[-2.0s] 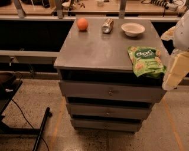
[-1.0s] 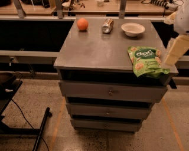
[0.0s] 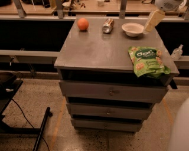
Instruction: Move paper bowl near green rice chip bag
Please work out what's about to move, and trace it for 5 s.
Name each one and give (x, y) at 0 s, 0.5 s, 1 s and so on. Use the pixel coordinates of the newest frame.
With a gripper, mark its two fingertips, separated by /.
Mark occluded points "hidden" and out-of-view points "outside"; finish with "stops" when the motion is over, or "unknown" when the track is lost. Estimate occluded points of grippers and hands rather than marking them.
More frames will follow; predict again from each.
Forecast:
white paper bowl: (133, 29) (133, 29) (133, 29) (133, 29) (133, 29) (132, 30) (132, 30) (130, 23) (126, 19) (128, 7) (125, 4)
robot gripper: (145, 33)/(155, 2) (137, 34)/(148, 9) (133, 38)/(144, 15) (132, 40)/(141, 18) (130, 42)/(139, 22) (130, 36)/(135, 25) (130, 30)/(131, 28) (129, 24)/(130, 20) (126, 20)/(126, 17) (129, 8)/(129, 4) (125, 4)/(126, 0)

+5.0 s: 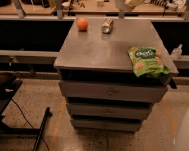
white paper bowl: (125, 4) (129, 4) (134, 7) (135, 17) (128, 30) (122, 43) (118, 55) (118, 55) (122, 59) (124, 62) (123, 62)
robot gripper: (125, 4)/(126, 0) (129, 6)/(130, 2) (135, 13)/(136, 8) (136, 25)/(137, 20) (131, 38)/(131, 34) (126, 52)/(126, 47) (121, 64)/(120, 59) (121, 65)/(121, 53) (132, 61)/(132, 29) (143, 55)/(145, 9) (147, 51)/(154, 7)

